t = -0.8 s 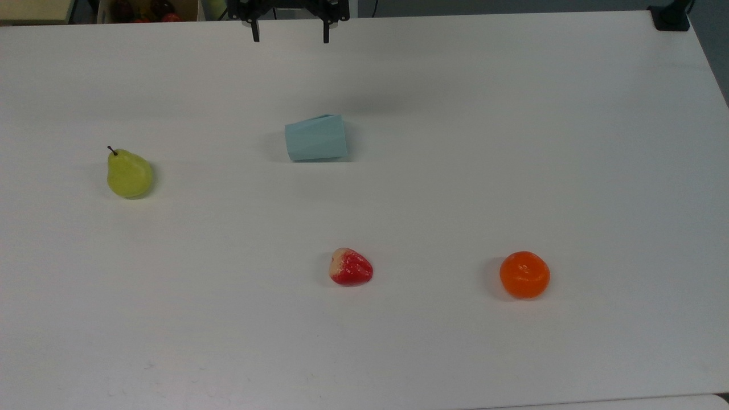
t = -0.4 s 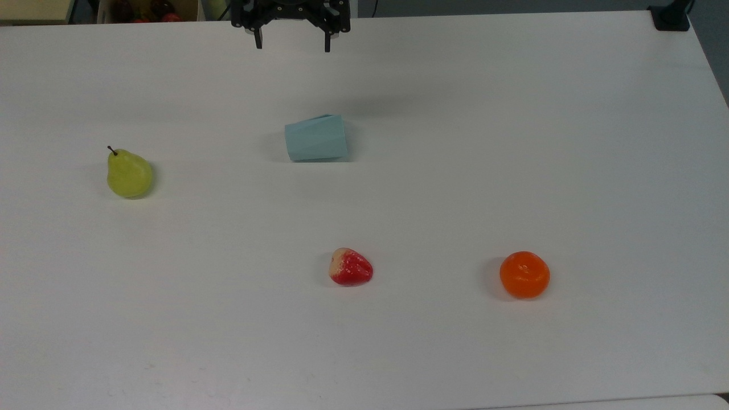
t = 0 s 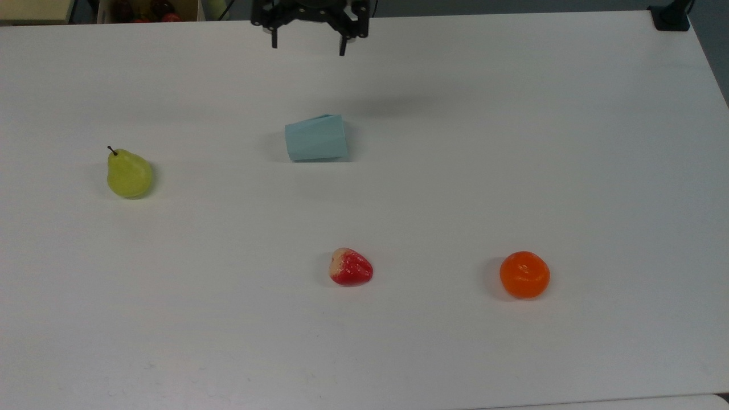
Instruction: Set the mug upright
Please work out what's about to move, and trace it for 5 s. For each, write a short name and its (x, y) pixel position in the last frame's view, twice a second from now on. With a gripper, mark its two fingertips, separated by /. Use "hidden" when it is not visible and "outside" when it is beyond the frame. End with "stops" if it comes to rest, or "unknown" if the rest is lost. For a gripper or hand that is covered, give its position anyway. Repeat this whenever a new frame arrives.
teal hexagonal mug: (317, 138) (317, 138) (317, 138) (317, 138) (307, 134) (305, 122) (335, 135) (371, 152) (377, 148) stops
black two-finger robot gripper: (275, 48)/(342, 55) (325, 63)/(378, 77) (335, 100)/(374, 117) (317, 119)/(346, 134) (300, 122)/(321, 133) (294, 110)/(312, 119) (318, 125)/(337, 129) (350, 151)/(370, 144) (345, 152)/(377, 139) (317, 121)/(371, 110) (293, 74)/(357, 71)

